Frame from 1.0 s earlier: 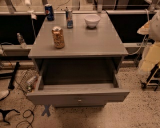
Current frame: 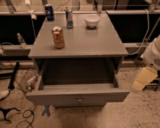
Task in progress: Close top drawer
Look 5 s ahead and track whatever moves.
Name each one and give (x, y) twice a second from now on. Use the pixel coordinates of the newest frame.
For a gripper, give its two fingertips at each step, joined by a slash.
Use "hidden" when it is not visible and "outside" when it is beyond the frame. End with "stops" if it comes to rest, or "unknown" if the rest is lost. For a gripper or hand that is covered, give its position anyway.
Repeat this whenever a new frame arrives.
robot gripper with yellow fingers: (134, 91)/(141, 57) (130, 96)/(145, 66) (128, 96)/(146, 71) (117, 99)/(140, 78) (111, 101)/(138, 84) (110, 104)/(138, 90) (108, 109)/(136, 97) (103, 111)/(130, 100) (101, 111)/(129, 101) (103, 109)/(120, 104) (103, 105)/(114, 102)

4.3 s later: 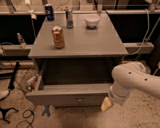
gray drawer with metal knob: (79, 81) (79, 81) (79, 81) (79, 81) (78, 78) (78, 77) (78, 75) (78, 72) (78, 70) stops
robot gripper with yellow fingers: (102, 111)/(122, 105) (103, 107)/(116, 103) (103, 103)/(110, 100) (102, 98)/(105, 97) (97, 91)/(99, 90) (94, 89)/(97, 88) (91, 87)/(93, 86) (87, 83)/(89, 82) (85, 79)/(87, 78) (86, 77)/(88, 76) (93, 80)/(95, 79)

